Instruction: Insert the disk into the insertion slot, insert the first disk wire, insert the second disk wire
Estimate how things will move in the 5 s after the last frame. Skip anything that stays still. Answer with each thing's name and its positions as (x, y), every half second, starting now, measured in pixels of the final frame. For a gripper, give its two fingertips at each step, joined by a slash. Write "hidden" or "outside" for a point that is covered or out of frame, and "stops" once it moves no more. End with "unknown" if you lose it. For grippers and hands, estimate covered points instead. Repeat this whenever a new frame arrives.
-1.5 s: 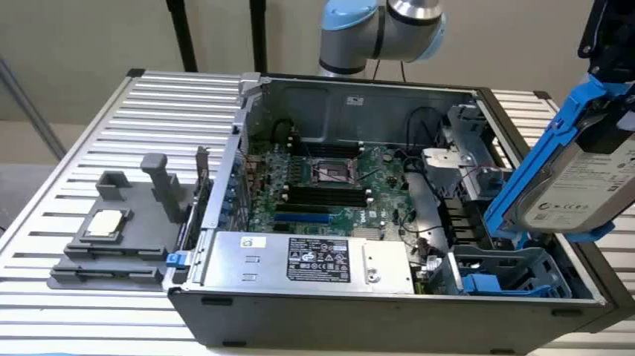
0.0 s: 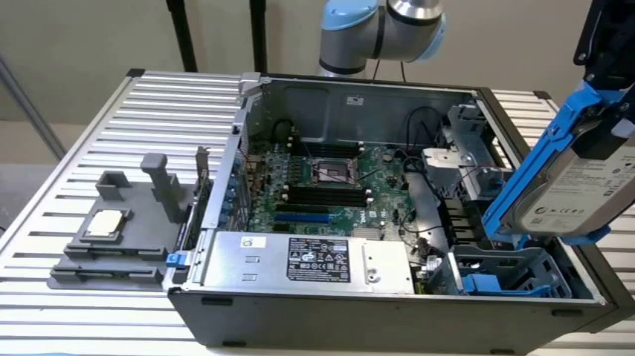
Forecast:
hard disk in blue caddy: (580, 171) (575, 182) (571, 193) (565, 202) (559, 210) (554, 217) (549, 219) (546, 216) (545, 214) stops
gripper: (570, 133)/(587, 153) (563, 144)/(580, 164) (560, 157)/(576, 178) (555, 170)/(570, 191) (546, 179)/(561, 200) (539, 186)/(552, 207) (536, 187)/(549, 208) (533, 182)/(545, 202) (532, 180)/(545, 201) (532, 182)/(545, 202) (529, 185)/(541, 206)

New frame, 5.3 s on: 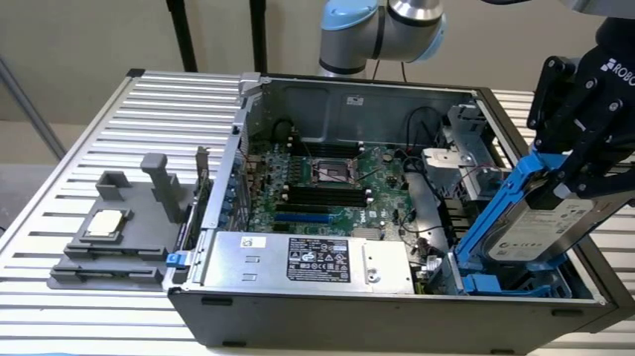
hard disk in blue caddy: (539, 215) (539, 216) (539, 217) (538, 218) (537, 219) (535, 221) (533, 224) (531, 226) (520, 242) (509, 258) (499, 270)
gripper: (527, 184)/(540, 204) (526, 183)/(538, 203) (527, 186)/(540, 207) (528, 187)/(540, 208) (527, 190)/(539, 210) (526, 192)/(539, 213) (525, 194)/(537, 215) (523, 198)/(535, 219) (520, 201)/(532, 223) (517, 199)/(533, 228) (517, 199)/(533, 228)

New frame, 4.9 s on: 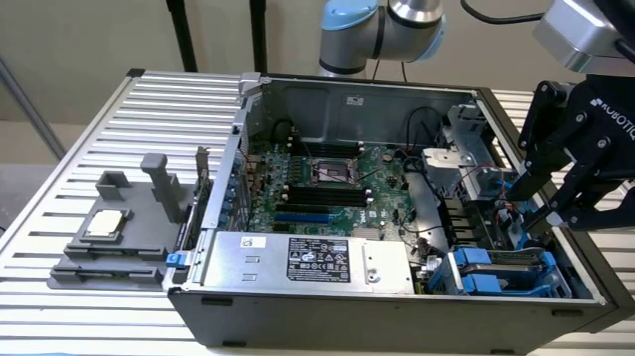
gripper: (517, 199)/(533, 228) (517, 199)/(533, 228) (517, 199)/(533, 228) (517, 199)/(533, 228) (523, 199)/(539, 228) (541, 203)/(558, 231) (555, 209)/(573, 238) (558, 215)/(576, 243) (554, 221)/(571, 248) (549, 226)/(565, 253) (541, 227)/(557, 254)

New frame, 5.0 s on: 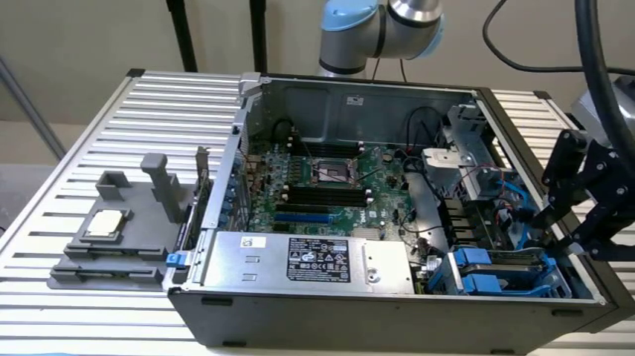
gripper: (541, 227)/(557, 254) (532, 223)/(546, 249) (523, 220)/(536, 245) (514, 221)/(528, 247) (505, 219)/(521, 249) (506, 224)/(523, 256) (514, 232)/(532, 265) (531, 232)/(549, 265) stops

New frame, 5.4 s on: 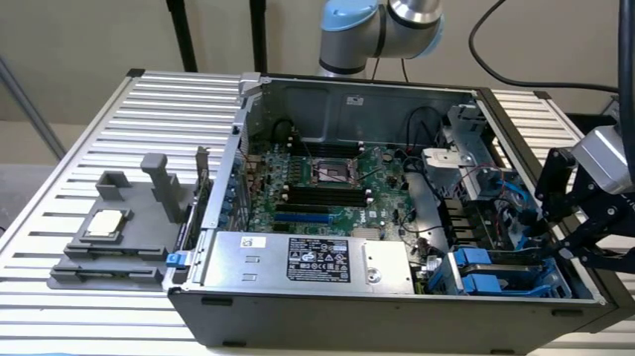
gripper: (533, 233)/(549, 258) (534, 235)/(547, 254) (534, 234)/(545, 252) (535, 238)/(540, 246) (528, 239)/(531, 244) (523, 239)/(526, 244) (520, 239)/(523, 244) stops

